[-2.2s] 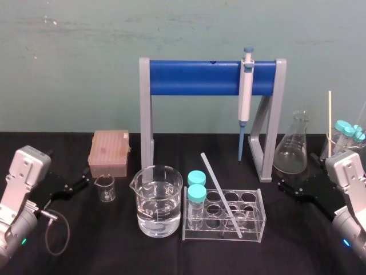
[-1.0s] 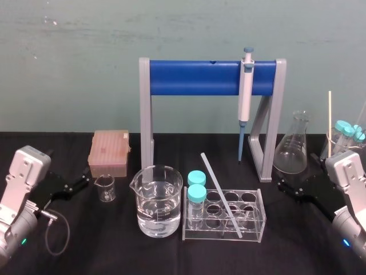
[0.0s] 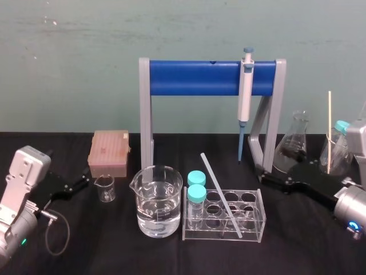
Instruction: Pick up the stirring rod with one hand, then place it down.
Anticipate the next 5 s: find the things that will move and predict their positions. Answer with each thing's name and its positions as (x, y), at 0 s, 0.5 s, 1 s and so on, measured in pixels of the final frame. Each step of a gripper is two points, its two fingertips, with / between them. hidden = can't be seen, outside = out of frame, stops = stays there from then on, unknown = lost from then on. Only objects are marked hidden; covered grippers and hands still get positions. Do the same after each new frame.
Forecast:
white stirring rod: (221, 195) (221, 195) (221, 195) (221, 195) (221, 195) (221, 195) (225, 188) (229, 178) (241, 144) (256, 110) (259, 102)
robot's right gripper: (255, 166)/(280, 150) (216, 185)/(236, 163) (197, 181)/(216, 160) (191, 181)/(210, 160) (193, 178)/(208, 162) (198, 173)/(205, 166) (202, 171)/(204, 169) (214, 150)/(216, 148) (230, 126)/(232, 124) (254, 70)/(256, 69) (254, 72)/(257, 70)

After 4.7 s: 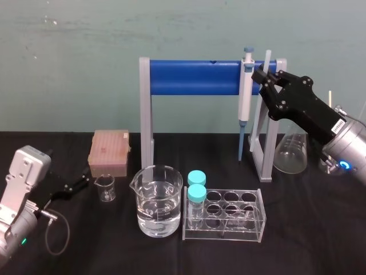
white stirring rod: (260, 101) (258, 103) (255, 106) (253, 109) (252, 110) (250, 111) (250, 112) (246, 128) (239, 154) (234, 168) (227, 171)
robot's right gripper: (255, 70)/(257, 68) (253, 73)/(256, 71) (250, 75)/(252, 73) (247, 79)/(249, 77) (245, 79)/(248, 77) (244, 81)/(246, 79) (244, 82)/(246, 80) (239, 95)/(241, 93) (230, 128)/(232, 125) (223, 141)/(225, 139) (217, 143)/(219, 141)

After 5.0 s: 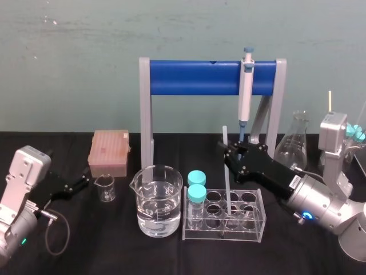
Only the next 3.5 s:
white stirring rod: (227, 171) (224, 181) (223, 187) (223, 192) stops
robot's right gripper: (217, 143)/(219, 141) (211, 154)/(213, 152) (210, 162)/(212, 160) (210, 162)/(212, 160) (204, 164)/(214, 155) (201, 166)/(221, 148) (257, 132)/(284, 120) (294, 166)/(326, 162)

